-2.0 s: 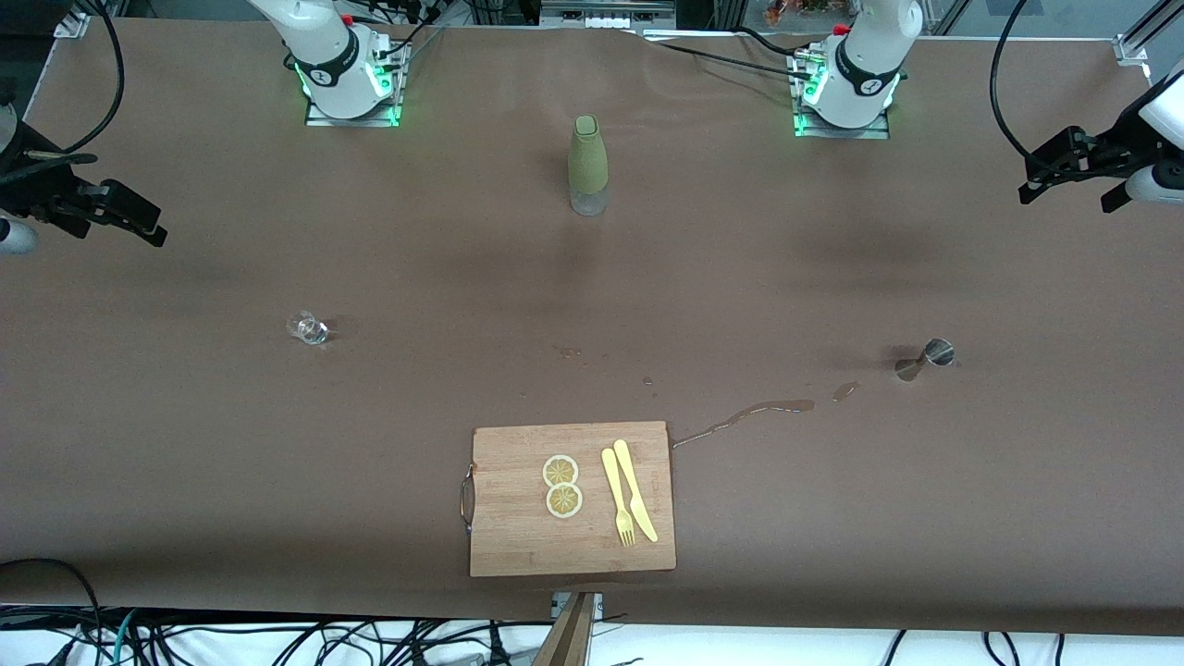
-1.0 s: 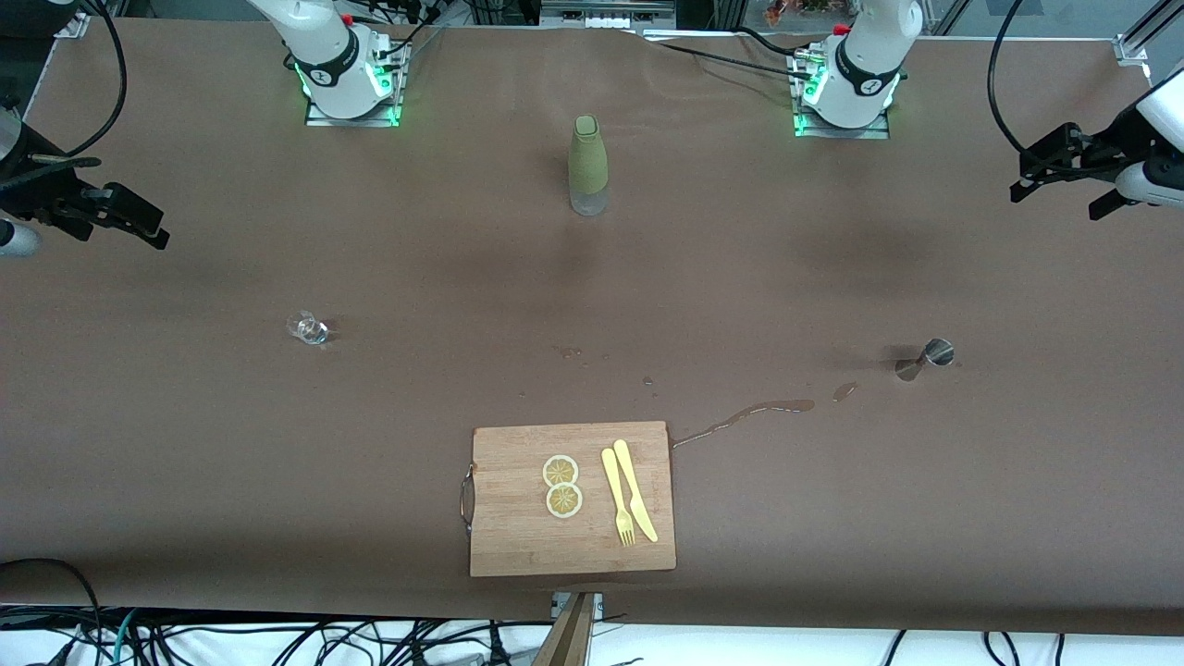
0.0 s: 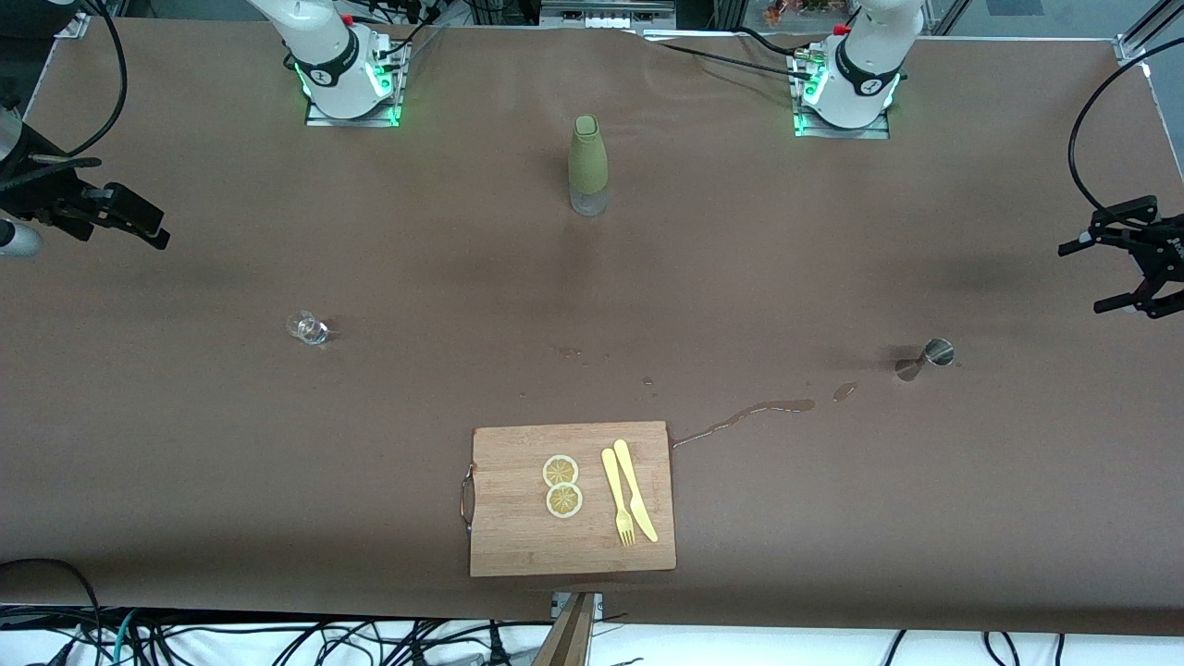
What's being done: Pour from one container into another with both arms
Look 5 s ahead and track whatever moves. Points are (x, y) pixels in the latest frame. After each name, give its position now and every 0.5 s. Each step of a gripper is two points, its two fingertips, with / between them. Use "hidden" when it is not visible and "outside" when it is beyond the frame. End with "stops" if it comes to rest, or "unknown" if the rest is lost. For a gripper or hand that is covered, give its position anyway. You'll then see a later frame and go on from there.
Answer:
small clear glass cup: (309, 329) (309, 329) (309, 329) (309, 329) (309, 329) (309, 329) (309, 329) (309, 329) (309, 329) (318, 339) (348, 351)
robot's left gripper: (1061, 255)/(1094, 307) (1047, 274)/(1070, 328) (1043, 275)/(1065, 329) (1013, 282)/(1027, 337) (999, 283)/(1010, 337) (980, 294)/(989, 347) (963, 319)/(975, 369) (925, 336)/(938, 384) (905, 340)/(916, 388) (897, 348)/(906, 385) (892, 367)/(894, 374)
robot's right gripper: (91, 235)/(161, 243) (94, 245)/(167, 238) (104, 277)/(159, 234) (153, 312)/(171, 255) (223, 332)/(226, 281) (263, 344)/(266, 296) (287, 346)/(289, 299) (307, 349)/(308, 303) (314, 342)/(314, 310) (323, 346)/(322, 321) (361, 363)/(356, 337)

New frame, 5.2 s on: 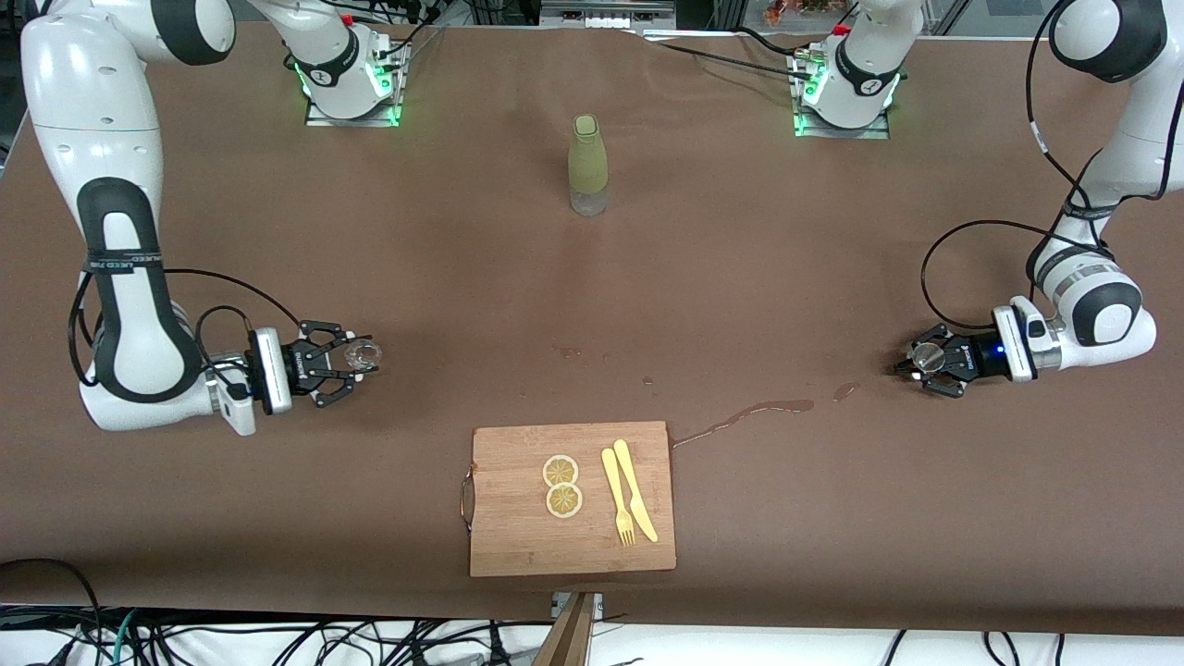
small clear glass cup: (363, 355) (424, 357) (479, 359) (530, 356) (569, 350) (605, 343) (632, 340) (639, 344) (637, 346) stops
metal jigger: (919, 361) (904, 364) (842, 372) (753, 377) (705, 376) (671, 374) (655, 368) (650, 365) (648, 363) (639, 357) (636, 355)
robot's left gripper: (893, 369)/(894, 374) (879, 371)/(880, 376) (808, 380)/(808, 384) (721, 383)/(722, 388) (669, 377)/(669, 382) (644, 376)/(644, 381) (632, 371)/(632, 376) (627, 370)/(627, 374) (625, 367)/(625, 372) (614, 355)/(614, 359) (611, 352)/(611, 357)
robot's right gripper: (377, 366)/(371, 339) (433, 367)/(427, 339) (485, 368)/(483, 340) (534, 367)/(537, 339) (571, 358)/(579, 330) (597, 351)/(608, 324) (610, 347)/(622, 321) (615, 339)/(628, 314) (608, 346)/(622, 321) (599, 353)/(613, 330) (596, 357)/(609, 333)

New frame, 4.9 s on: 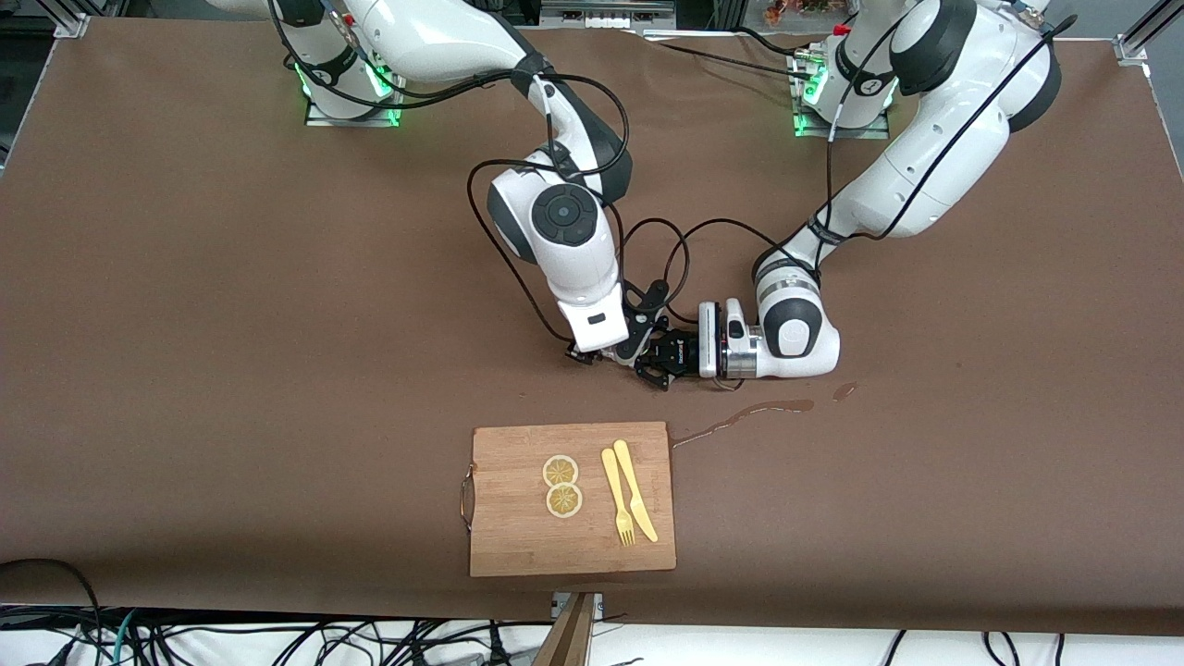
small clear glass cup: (629, 344) (629, 344) (629, 342) (630, 341) (628, 344) (603, 361) (518, 385) (418, 376) (344, 343) (327, 337) (322, 338)
metal jigger: (636, 355) (636, 355) (636, 355) (636, 355) (636, 355) (636, 355) (644, 362) (685, 381) (768, 403) (868, 397) (923, 376)
robot's left gripper: (611, 352)/(611, 357) (611, 352)/(611, 356) (611, 353)/(611, 357) (610, 353)/(610, 357) (610, 353)/(610, 357) (610, 356)/(610, 360) (613, 365)/(614, 370) (651, 394)/(652, 399) (737, 414)/(738, 419) (832, 403)/(833, 408) (889, 380)/(890, 385)
robot's right gripper: (596, 357)/(610, 334) (599, 354)/(611, 331) (597, 353)/(609, 330) (598, 348)/(608, 325) (602, 344)/(614, 321) (584, 366)/(597, 340) (520, 407)/(532, 380) (423, 388)/(430, 360) (347, 356)/(350, 330) (336, 351)/(338, 326) (325, 356)/(328, 324)

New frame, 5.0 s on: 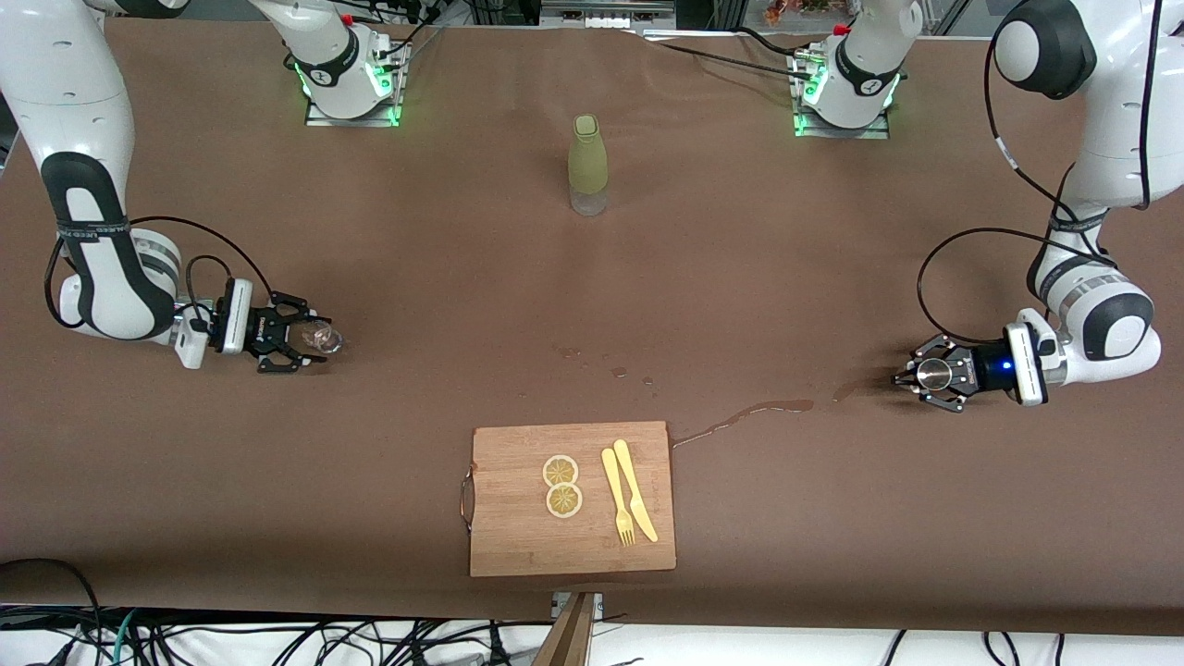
robot's left gripper: (890, 380)/(891, 384) (887, 374)/(888, 378) (886, 373)/(887, 377) (883, 370)/(885, 377) (883, 357)/(890, 389) (888, 348)/(899, 397) (911, 341)/(920, 390) (940, 329)/(948, 379) (1004, 311)/(1013, 367) (1040, 284)/(1057, 338) (997, 261)/(1040, 299)
robot's right gripper: (323, 357)/(327, 323) (273, 363)/(278, 316) (235, 357)/(247, 305) (238, 337)/(270, 285) (245, 305)/(298, 267) (234, 276)/(299, 259) (202, 250)/(271, 252) (90, 217)/(162, 230) (87, 223)/(157, 236) stops

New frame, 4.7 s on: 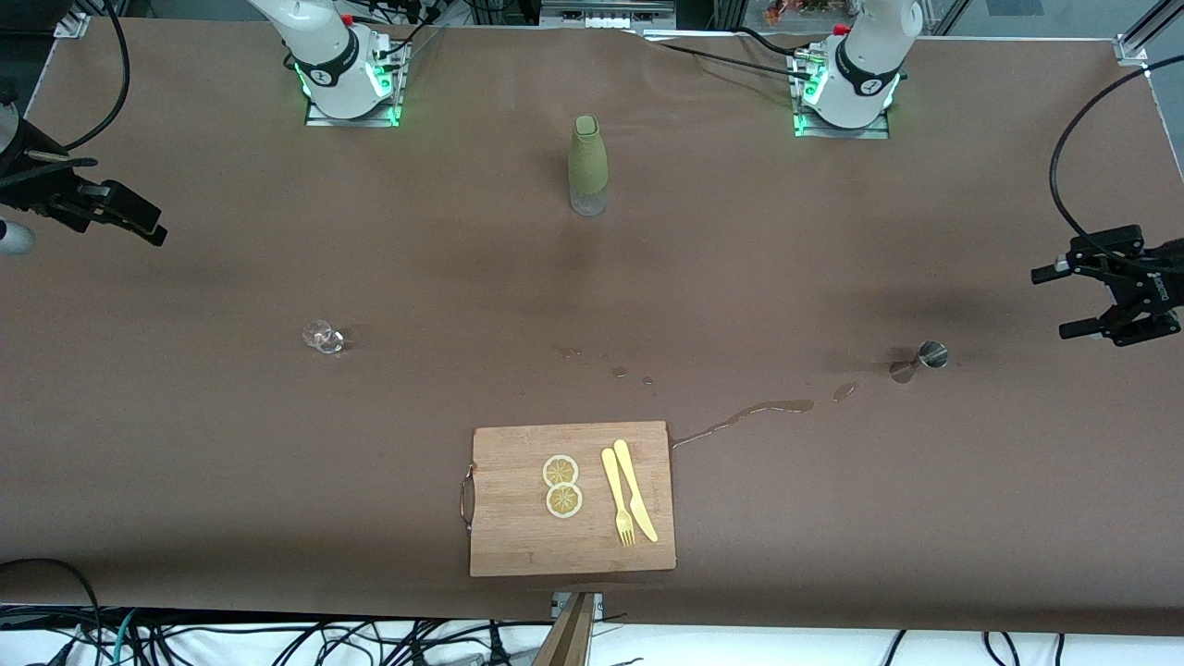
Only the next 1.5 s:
robot's left gripper: (1032, 279)/(1058, 329) (979, 248)/(1035, 274) (1000, 198)/(1075, 207) (1028, 205)/(1106, 212)

